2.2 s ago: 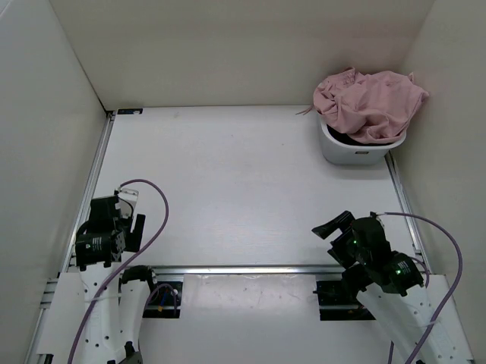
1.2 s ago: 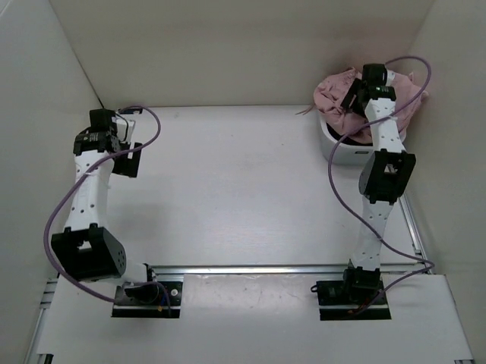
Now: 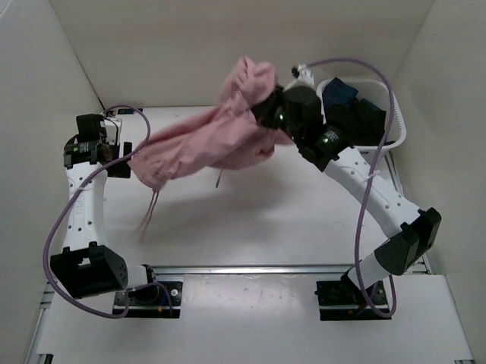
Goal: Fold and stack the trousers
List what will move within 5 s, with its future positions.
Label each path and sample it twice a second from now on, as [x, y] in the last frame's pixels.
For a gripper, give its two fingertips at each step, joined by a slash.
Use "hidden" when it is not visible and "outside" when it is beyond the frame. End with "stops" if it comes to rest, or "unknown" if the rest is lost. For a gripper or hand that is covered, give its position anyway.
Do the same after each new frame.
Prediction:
pink trousers: [216, 133] [242, 186] [254, 172] [253, 172] [235, 163] [211, 154] [240, 179] [243, 183] [236, 176] [228, 185] [216, 224]
robot's left gripper: [93, 172]/[122, 174] [95, 188]/[124, 191] [93, 202]/[121, 202] [95, 201]/[123, 201] [85, 194]/[114, 192] [51, 136]/[86, 135] [165, 202]/[181, 218] [139, 187]/[160, 200] [157, 197]/[157, 197] [99, 132]/[107, 137] [126, 164]/[141, 170]
robot's right gripper: [255, 106]/[256, 107] [239, 162]/[263, 154] [203, 243]/[211, 221] [208, 225]/[218, 206] [171, 196]/[171, 196] [326, 67]/[326, 67] [323, 174]/[323, 174] [344, 174]/[344, 174] [349, 181]/[349, 181] [377, 188]/[377, 188] [366, 194]/[366, 194]

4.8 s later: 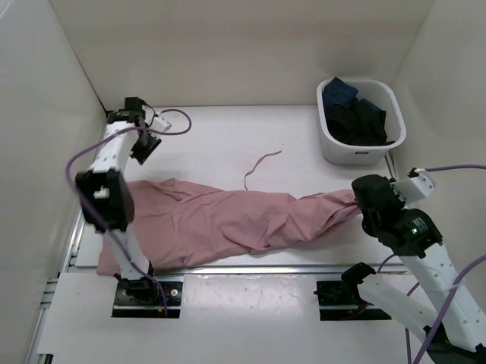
pink trousers: [216, 224] [216, 224] [216, 224] [216, 188] [226, 188] [228, 205] [228, 206] [229, 215] [229, 223] stops
robot's left gripper: [134, 157]/[142, 163] [77, 228]/[102, 227] [102, 278]/[120, 274] [79, 198]/[79, 198] [76, 194]/[76, 194] [89, 265]/[109, 262] [63, 247]/[86, 244] [98, 258]/[98, 258] [69, 269]/[91, 267] [75, 218]/[97, 219] [92, 175]/[112, 177]
robot's right gripper: [370, 192]/[370, 192] [363, 204]/[363, 204] [361, 205]/[361, 205] [340, 153]/[340, 153] [372, 148]/[372, 148] [343, 240]/[356, 260] [357, 223]/[367, 244] [354, 244]/[354, 244] [365, 252]/[368, 263] [371, 227]/[381, 242] [367, 196]/[379, 208]

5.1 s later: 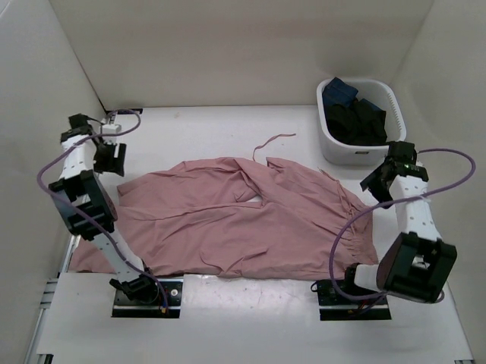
pink trousers: [229, 223] [229, 223] [225, 215] [226, 223] [227, 223] [228, 222] [228, 223] [228, 223] [228, 223] [224, 221] [215, 217]
robot's left gripper: [104, 173]/[123, 175] [131, 188]/[132, 189] [100, 137]/[100, 137] [112, 219]/[113, 219] [114, 232]/[115, 232] [112, 237]/[113, 237] [80, 190]/[101, 193] [111, 234]/[127, 232] [119, 240]/[119, 240] [116, 235]/[116, 235] [76, 160]/[76, 160]
robot's right gripper: [366, 191]/[378, 203] [356, 207]/[359, 209] [371, 185]/[371, 185] [363, 201]/[366, 203] [368, 179]/[385, 196] [357, 195]/[367, 208] [373, 184]/[383, 199] [365, 179]/[374, 194] [362, 181]/[368, 194] [363, 193]/[363, 193] [385, 153]/[385, 153]

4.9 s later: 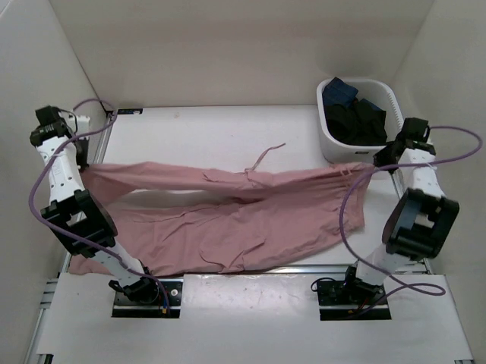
pink trousers: [216, 215] [213, 220] [211, 221] [211, 221] [211, 221] [211, 221] [210, 221] [211, 224] [215, 235] stops
robot's left gripper: [82, 171]/[82, 171] [97, 230]/[101, 231] [65, 231]/[83, 233] [96, 243]/[112, 239] [85, 231]/[104, 226] [103, 236]/[103, 236] [92, 225]/[92, 225] [61, 197]/[61, 197] [69, 260]/[69, 260] [61, 270]/[75, 267] [63, 229]/[84, 229]
robot's right gripper: [377, 165]/[377, 165] [362, 215]/[362, 215] [366, 225]/[366, 225] [365, 224]/[365, 224] [366, 223]/[366, 223] [365, 204]/[379, 219] [354, 229]/[356, 233] [384, 200]/[384, 200] [383, 221]/[383, 221] [380, 216]/[383, 223] [375, 215]/[383, 226]

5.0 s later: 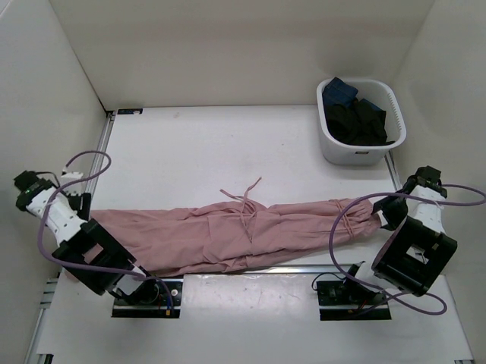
pink trousers: [216, 237] [216, 237] [214, 236] [216, 236] [216, 236] [213, 231] [245, 220] [231, 220] [224, 221] stops
robot's left gripper: [67, 226]/[88, 226] [100, 236]/[100, 236] [85, 209]/[85, 209] [76, 220]/[96, 217] [71, 236]/[97, 234] [86, 251]/[111, 249] [109, 224]/[132, 225] [131, 222]/[153, 225] [130, 223]/[152, 225] [129, 223]/[151, 225] [122, 210]/[145, 214]
robot's right gripper: [375, 214]/[382, 226] [368, 218]/[378, 233] [371, 231]/[371, 231] [369, 207]/[385, 226] [348, 216]/[360, 236] [349, 210]/[352, 215] [389, 210]/[389, 210] [314, 176]/[314, 176] [253, 212]/[254, 212] [216, 219]/[238, 210] [258, 206]/[258, 206]

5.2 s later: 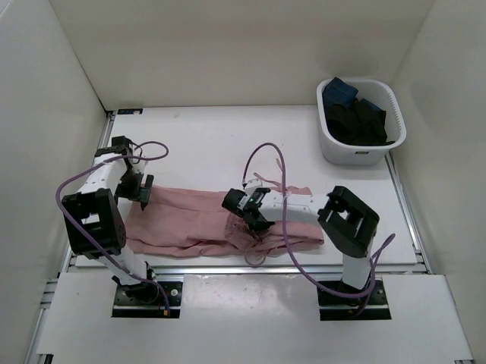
pink trousers: [225, 221] [225, 221] [225, 221] [240, 214] [275, 201] [269, 197] [260, 196] [259, 193] [257, 192] [250, 187] [248, 187]
robot's left gripper: [119, 205]/[143, 209] [119, 214]/[143, 218] [118, 220]/[142, 224] [119, 224]/[143, 227] [150, 210]/[171, 218] [163, 211]/[182, 218] [158, 214]/[178, 221] [190, 168]/[207, 182] [202, 198]/[217, 212] [183, 190]/[200, 204] [102, 205]/[130, 204]
robot's right gripper: [263, 224]/[263, 224] [279, 179]/[305, 184] [297, 211]/[312, 222] [314, 215]/[314, 215] [322, 165]/[322, 165] [254, 173]/[254, 173] [208, 178]/[233, 179] [286, 192]/[286, 192] [292, 206]/[292, 206] [291, 177]/[307, 180] [343, 178]/[371, 190]

